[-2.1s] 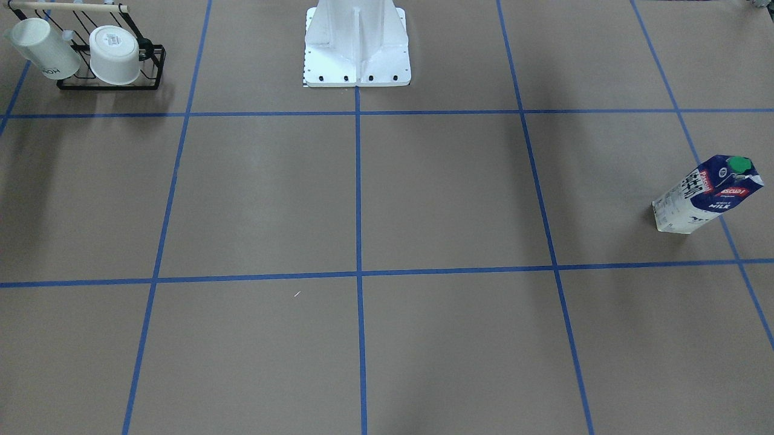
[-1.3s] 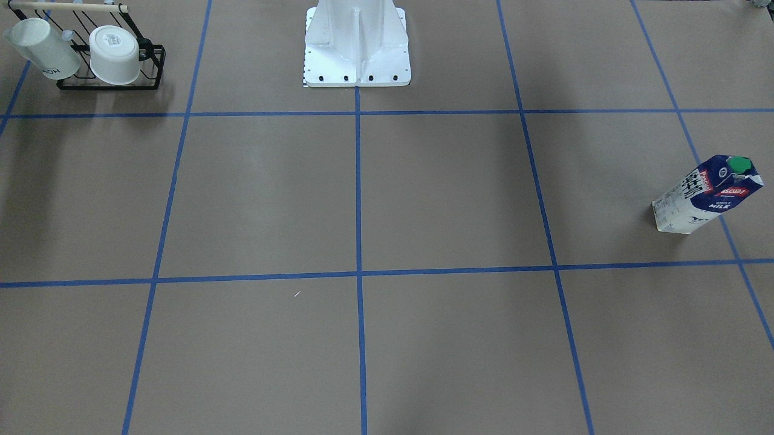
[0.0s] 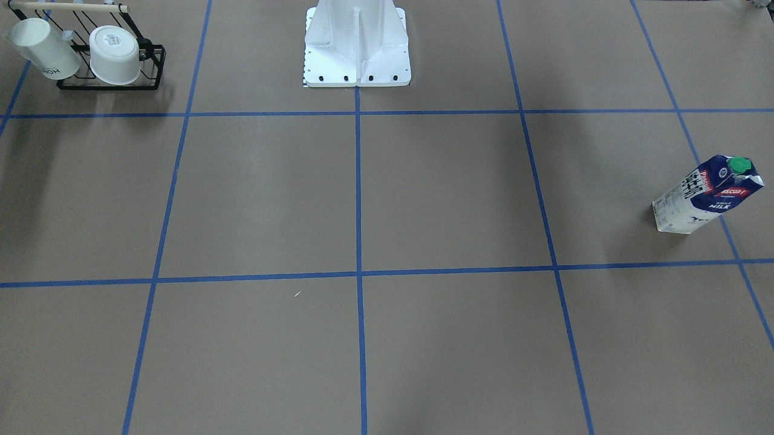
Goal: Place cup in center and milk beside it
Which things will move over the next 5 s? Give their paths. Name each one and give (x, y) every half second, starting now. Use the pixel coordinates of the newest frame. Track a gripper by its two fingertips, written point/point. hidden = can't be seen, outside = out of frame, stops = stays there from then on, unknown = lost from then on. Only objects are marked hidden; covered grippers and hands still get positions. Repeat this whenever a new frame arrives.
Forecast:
white mug: hidden hidden hidden hidden hidden (40, 225) (179, 225) (293, 213) (341, 185) stops
robot's right gripper: outside outside outside outside outside outside (189, 239)/(187, 240) (301, 198)/(299, 198) (323, 177)/(321, 177) (322, 177)/(318, 177) (334, 176)/(309, 179)

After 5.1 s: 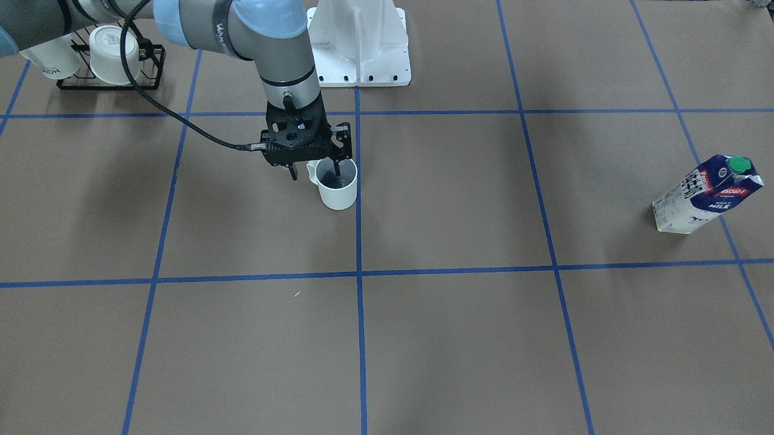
blue and white milk carton: (705, 195) (705, 195) (705, 195) (705, 195) (705, 195) (705, 195) (704, 195) (703, 196) (702, 194) (668, 188) (577, 177)
robot's left gripper: outside outside outside outside outside/(766, 156) (770, 174)/(722, 164) (758, 179)/(711, 170) (739, 181)/(706, 174) (734, 180)/(710, 175) (717, 169)/(692, 165) (595, 161)/(572, 159)
robot's right gripper: (335, 176)/(298, 180) (246, 211)/(188, 221) (18, 255)/outside outside outside stops

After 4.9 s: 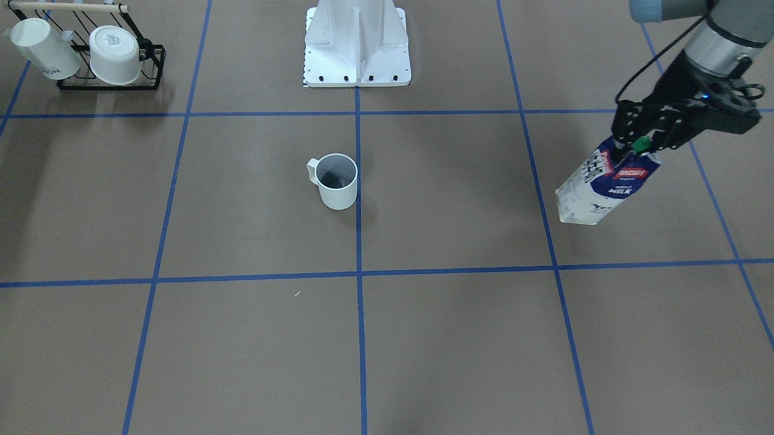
blue and white milk carton: (607, 181) (499, 167) (396, 153) (390, 151) (383, 154) stops
robot's left gripper: (638, 164)/(615, 161) (481, 140)/(458, 140) (407, 135)/(385, 136) (394, 139)/(372, 139) (393, 145)/(365, 145) (420, 126)/(371, 123) (565, 143)/(509, 132) (754, 157)/(693, 147) outside/(773, 157) outside outside

